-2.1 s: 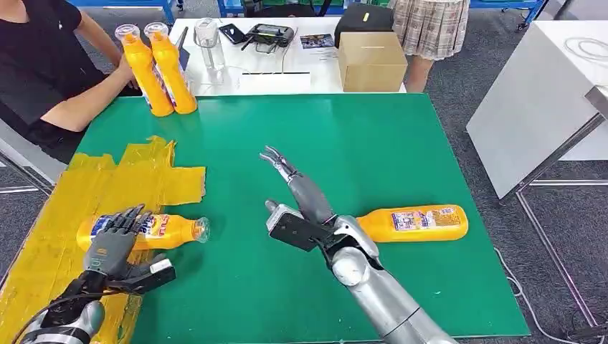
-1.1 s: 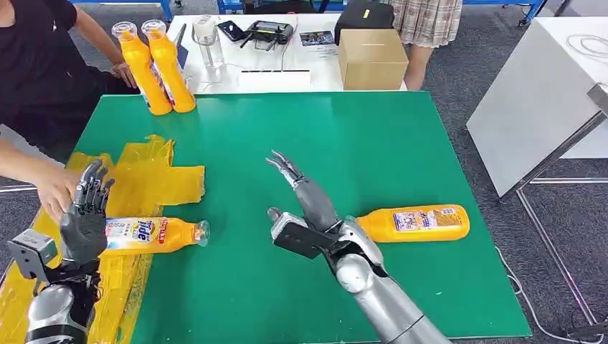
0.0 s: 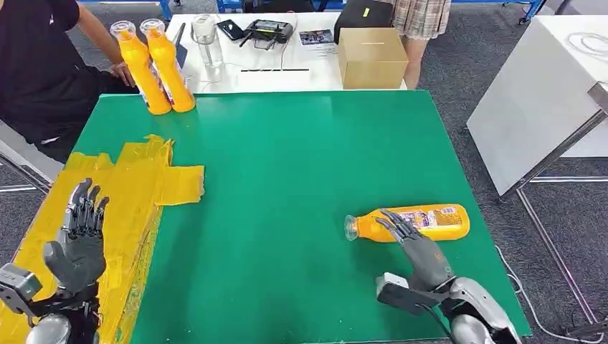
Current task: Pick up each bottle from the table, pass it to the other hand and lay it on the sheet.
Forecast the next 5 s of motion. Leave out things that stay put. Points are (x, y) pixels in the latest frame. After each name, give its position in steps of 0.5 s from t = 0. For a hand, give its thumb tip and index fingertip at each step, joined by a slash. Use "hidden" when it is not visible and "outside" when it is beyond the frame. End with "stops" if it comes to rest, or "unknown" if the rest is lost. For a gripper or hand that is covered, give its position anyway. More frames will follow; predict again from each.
orange detergent bottle: hidden (95, 70) (102, 70) (113, 70) (124, 70) stops
orange detergent bottle: (409, 223) (409, 223) (409, 223) (409, 223) (409, 223) (408, 221) (407, 218) (391, 207) (355, 182) (319, 157) (263, 153)
left robot hand: (49, 246)/(81, 184) (43, 242)/(78, 180) (44, 235)/(79, 173) (46, 227)/(81, 168) (47, 219)/(83, 163) (51, 210)/(86, 156) (54, 201)/(90, 150) (63, 198)/(97, 147) (81, 202)/(110, 150) (99, 207)/(122, 153) (142, 203)/(141, 150)
right robot hand: (379, 279)/(376, 220) (413, 261)/(410, 210) (418, 245)/(419, 199) (417, 236)/(422, 193) (416, 228)/(424, 186) (419, 229)/(424, 192) (422, 230)/(424, 199) (407, 225)/(410, 194) (367, 210)/(376, 173) (326, 194)/(342, 152) (276, 198)/(289, 149)
human hand on the left: outside (103, 90)/(118, 103) (102, 79)/(114, 89) (101, 60)/(108, 68) (100, 41)/(103, 46) (110, 54)/(115, 59) (120, 67)/(127, 73) (126, 75)/(134, 81) stops

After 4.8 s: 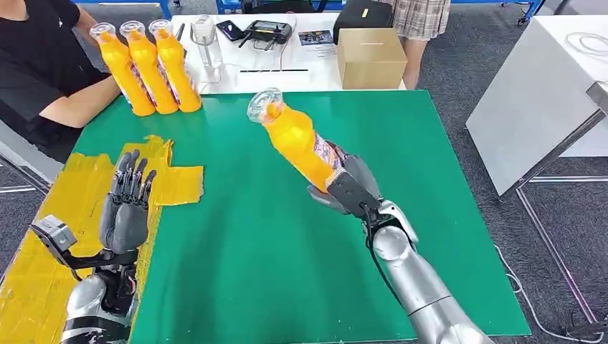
orange detergent bottle: (304, 147) (217, 162) (196, 173) (188, 185) (192, 188) (196, 190) (198, 195) (197, 203) (145, 202) (104, 227) (108, 240)
left robot hand: (106, 209)/(127, 154) (180, 197)/(154, 147) (190, 196)/(157, 149) (201, 201)/(178, 141) (205, 204)/(182, 149) (209, 207)/(187, 157) (212, 212)/(190, 164) (213, 218)/(188, 170) (166, 220)/(149, 174) (143, 244)/(133, 199) (148, 259)/(144, 211)
right robot hand: (309, 188)/(328, 143) (238, 210)/(246, 157) (218, 221)/(225, 168) (214, 231)/(218, 179) (214, 234)/(218, 182) (215, 237)/(219, 184) (217, 234)/(222, 181) (219, 223)/(229, 169) (238, 197)/(246, 149) (257, 183)/(257, 141) (260, 181)/(258, 140)
human hand on the left: (123, 74)/(131, 80) (123, 74)/(131, 80) (122, 74)/(131, 79) (122, 72)/(130, 78) (114, 61)/(122, 66) (106, 50)/(114, 54) (100, 44)/(108, 48) (97, 48)/(103, 53) (98, 51)/(105, 57) (100, 56)/(108, 62) (109, 65)/(116, 71)

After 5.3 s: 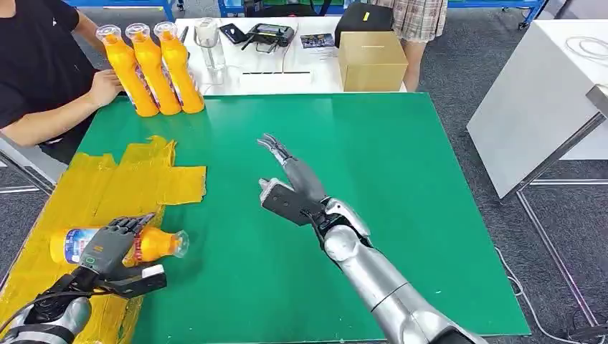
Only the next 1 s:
left robot hand: (154, 266)/(153, 215) (160, 269)/(157, 218) (138, 236)/(140, 183)
human hand on the left: (115, 71)/(123, 78) (111, 70)/(118, 76) (93, 78)/(100, 84)

